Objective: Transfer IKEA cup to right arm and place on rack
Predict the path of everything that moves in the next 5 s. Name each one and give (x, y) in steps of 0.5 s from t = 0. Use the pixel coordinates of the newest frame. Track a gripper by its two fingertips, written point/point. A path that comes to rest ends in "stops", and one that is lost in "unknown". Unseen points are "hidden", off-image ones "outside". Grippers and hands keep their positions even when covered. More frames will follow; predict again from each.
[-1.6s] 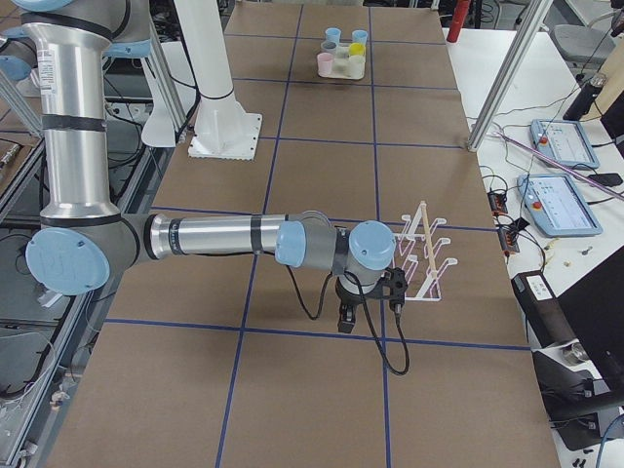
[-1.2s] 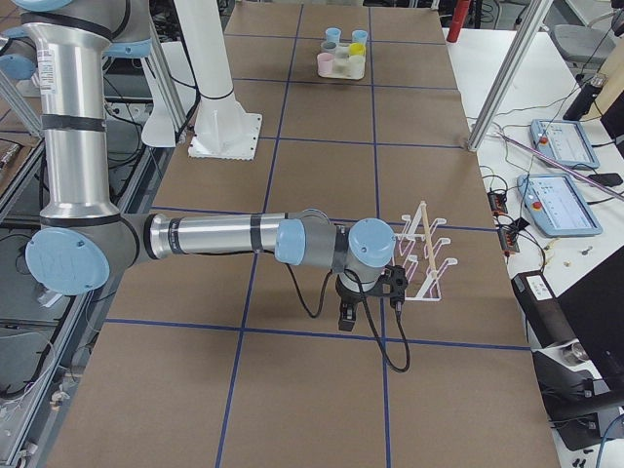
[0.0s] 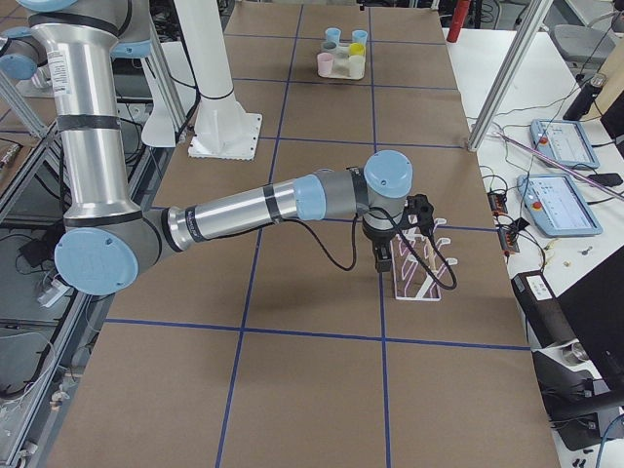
light blue cup: (360, 38) (360, 38) (360, 38) (360, 38) (360, 38) (361, 35) (363, 25) (367, 16) (395, 2) (398, 7) (398, 14)
robot's left gripper: outside/(360, 9) (363, 16)/(359, 22) (360, 26)/(356, 31) (359, 30)/(356, 34) (360, 32)/(357, 35) (358, 35)/(358, 35) (359, 29)/(359, 30) (368, 6)/(368, 6) outside outside (394, 8)/(394, 8)
robot's right gripper: (373, 234)/(379, 266) (373, 223)/(381, 254) (374, 220)/(383, 251) (374, 220)/(383, 252) (374, 220)/(383, 251) (374, 218)/(383, 249) (376, 206)/(385, 237) (391, 180)/(400, 210) (402, 168)/(413, 195) (415, 137)/(421, 163) (414, 86)/(412, 115)

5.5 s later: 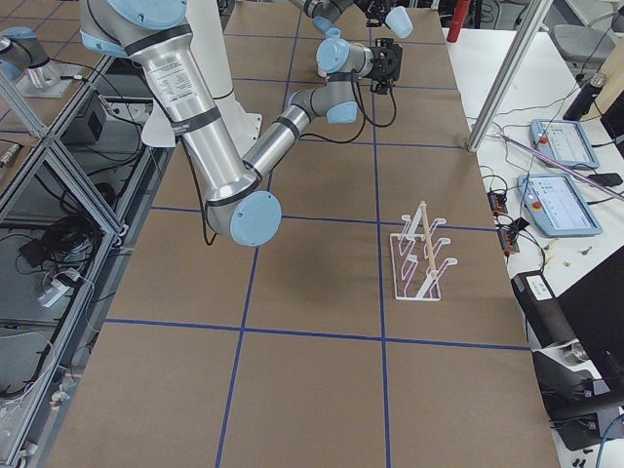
light blue cup: (399, 21) (391, 28) (386, 34) (382, 41) (374, 51) (370, 55) (371, 57) (380, 60) (389, 62) (400, 79) (415, 125)
robot's left gripper: (391, 27)/(391, 27) (382, 33)/(382, 33) (376, 44)/(376, 43) (373, 50)/(373, 49) (363, 60)/(363, 59) (357, 64)/(358, 63) (356, 64)/(356, 64) (354, 65)/(357, 61) (346, 72)/(360, 48) (347, 65)/(358, 39) (349, 61)/(355, 37)
robot's right gripper: (398, 56)/(394, 86) (390, 42)/(386, 73) (380, 38)/(376, 68) (375, 39)/(372, 69) (375, 43)/(371, 72) (372, 43)/(369, 72) (372, 44)/(369, 71) (374, 48)/(370, 68) (380, 47)/(376, 68) (408, 56)/(404, 79) (425, 102)/(422, 127)

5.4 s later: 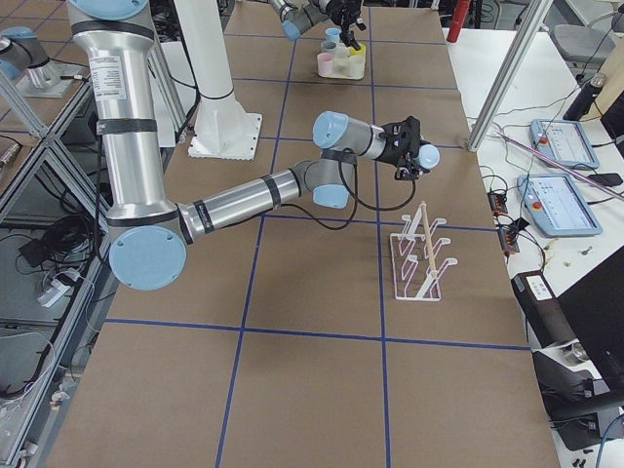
light blue cup: (425, 158) (428, 195) (431, 233) (426, 246) (417, 248) (417, 248) (417, 248) (417, 250) (417, 255) (413, 260) (409, 266)
robot's left gripper: (358, 48)/(363, 30) (359, 27)/(360, 23) (356, 17)/(353, 20) stops
robot's right gripper: (429, 148)/(428, 172) (439, 189)/(443, 210) (440, 226)/(445, 245) (432, 233)/(438, 252) (422, 236)/(428, 254) (418, 233)/(424, 252) (419, 234)/(426, 252) (422, 237)/(429, 255) (421, 243)/(427, 262) (417, 242)/(425, 267) (415, 229)/(425, 254)

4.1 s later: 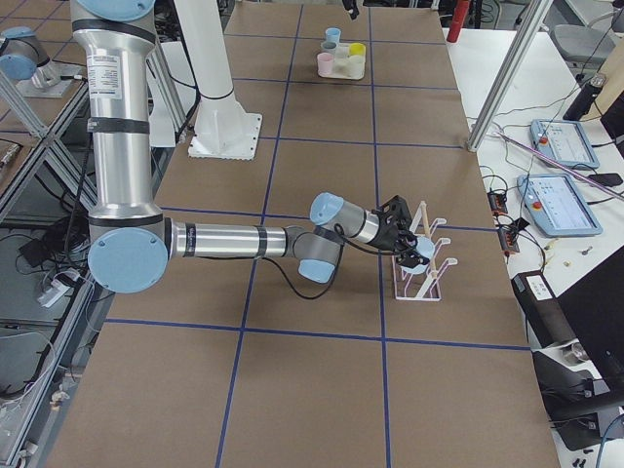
light blue cup: (417, 255) (413, 261) (408, 266) stops
robot's left gripper: (356, 15)/(353, 19) (356, 15)/(353, 19) (355, 17)/(352, 22) (354, 20)/(348, 30) (360, 26)/(353, 35) (362, 30)/(355, 40) (361, 33)/(355, 42) (360, 36)/(354, 44) (357, 42)/(350, 50) (356, 46)/(352, 51) (359, 40)/(359, 41)
robot's right gripper: (421, 244)/(427, 262) (417, 242)/(425, 267) (415, 226)/(424, 251) (410, 190)/(421, 214) (407, 156)/(417, 181) (405, 148)/(416, 172) (405, 147)/(415, 171) (405, 147)/(416, 172) (405, 147)/(416, 171) stops

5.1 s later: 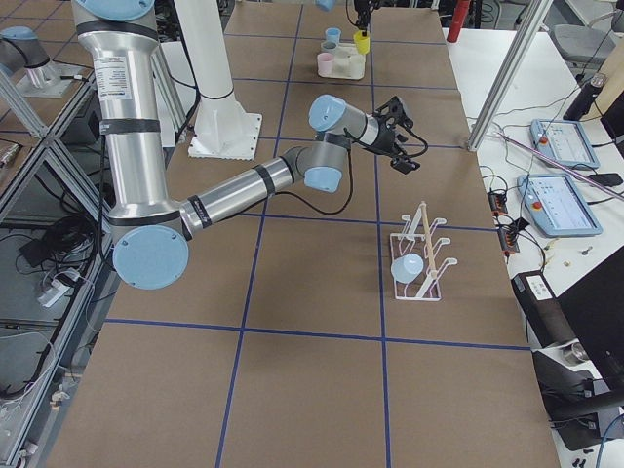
yellow cup: (362, 42) (379, 28) (394, 21) (402, 29) (394, 26) (387, 24) (380, 23) (372, 28) (367, 33) (364, 38) (362, 42)
robot's left gripper: (361, 38)/(361, 38) (379, 13)/(379, 14) (390, 14)/(390, 14) (394, 28)/(395, 27) (385, 26)/(385, 26) (376, 26)/(376, 25) (369, 33)/(369, 32) (361, 37)/(361, 37) (354, 43)/(355, 42) (350, 47)/(350, 46) (349, 49)/(349, 49)
robot's right gripper: (406, 142)/(417, 167) (405, 140)/(416, 165) (404, 135)/(414, 159) (406, 121)/(413, 148) (398, 84)/(400, 113) (384, 47)/(382, 77) (372, 32)/(369, 62) (372, 27)/(368, 56) stops

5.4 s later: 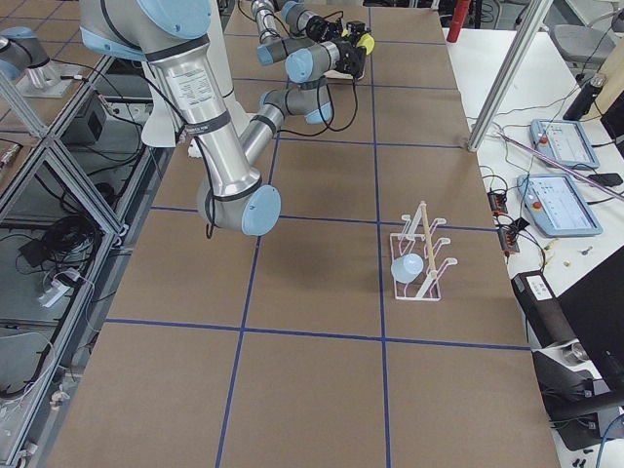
yellow cup: (362, 42) (372, 42) (382, 41) (395, 60) (412, 107) (427, 153) (426, 187) (424, 220) (413, 223) (413, 228) (413, 232)
robot's left gripper: (348, 49)/(349, 48) (346, 52)/(350, 44) (340, 58)/(352, 31) (339, 53)/(348, 26) (336, 44)/(342, 19) (344, 38)/(347, 19) (350, 30)/(353, 21) (352, 23)/(352, 19) stops
robot's right gripper: (369, 29)/(364, 54) (370, 31)/(366, 53) (378, 30)/(375, 52) (412, 36)/(409, 60) (425, 94)/(425, 118) (436, 145)/(437, 166) (438, 186)/(439, 205) (436, 211)/(436, 229) (425, 214)/(425, 232) (423, 217)/(423, 234) (426, 225)/(425, 241)

